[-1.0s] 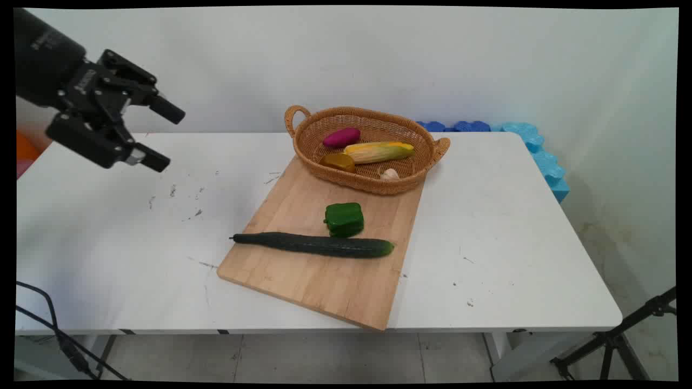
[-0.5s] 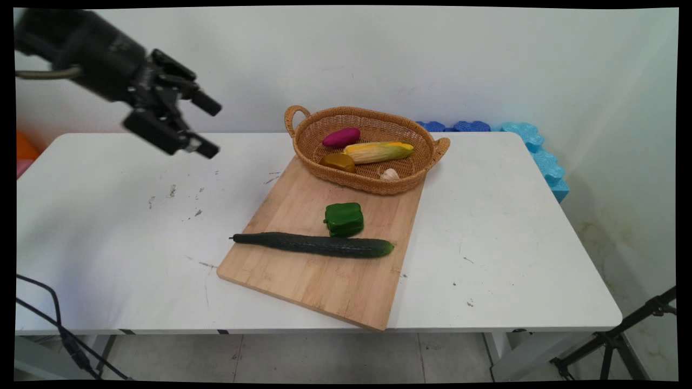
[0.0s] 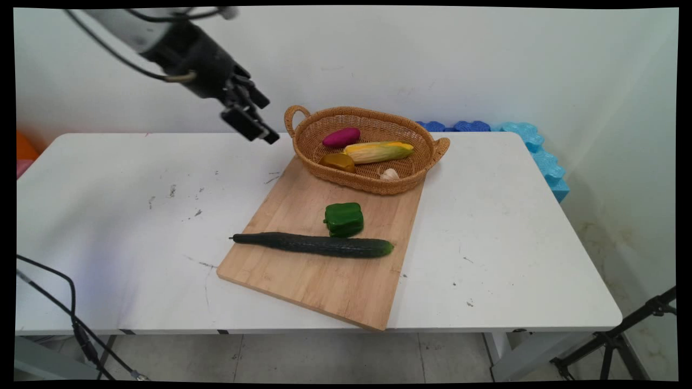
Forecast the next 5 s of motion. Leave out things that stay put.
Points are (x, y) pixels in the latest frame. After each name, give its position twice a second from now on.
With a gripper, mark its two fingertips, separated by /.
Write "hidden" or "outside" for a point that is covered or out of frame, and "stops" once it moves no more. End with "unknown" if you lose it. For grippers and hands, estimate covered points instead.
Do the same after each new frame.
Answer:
yellow-brown potato: (336, 163) (336, 163) (336, 163) (336, 163) (336, 163) (337, 163) (339, 162) (343, 147) (337, 134) (316, 143) (292, 164)
black robot gripper: (275, 139)/(267, 104) (300, 139)/(291, 109) (323, 146)/(315, 117) (333, 157)/(327, 130) (337, 166)/(331, 141) (338, 169)/(334, 146) (338, 167)/(336, 150) (342, 151)/(340, 135) (336, 138)/(335, 121) (315, 147)/(314, 130) (291, 168)/(290, 151)

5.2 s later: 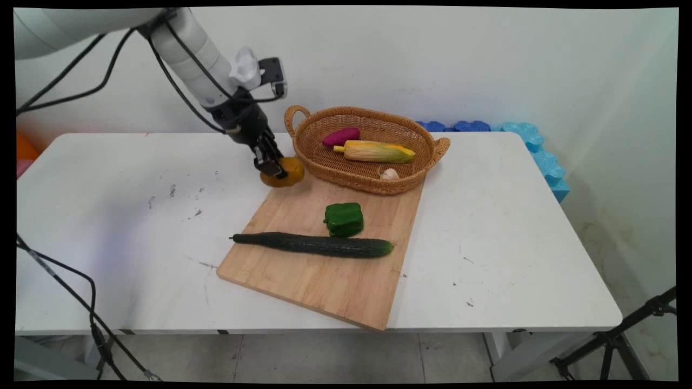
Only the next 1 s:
yellow-brown potato: (282, 172) (283, 185) (288, 193)
black robot gripper: (281, 176)/(280, 159) (282, 189)/(281, 172) (288, 198)/(286, 180)

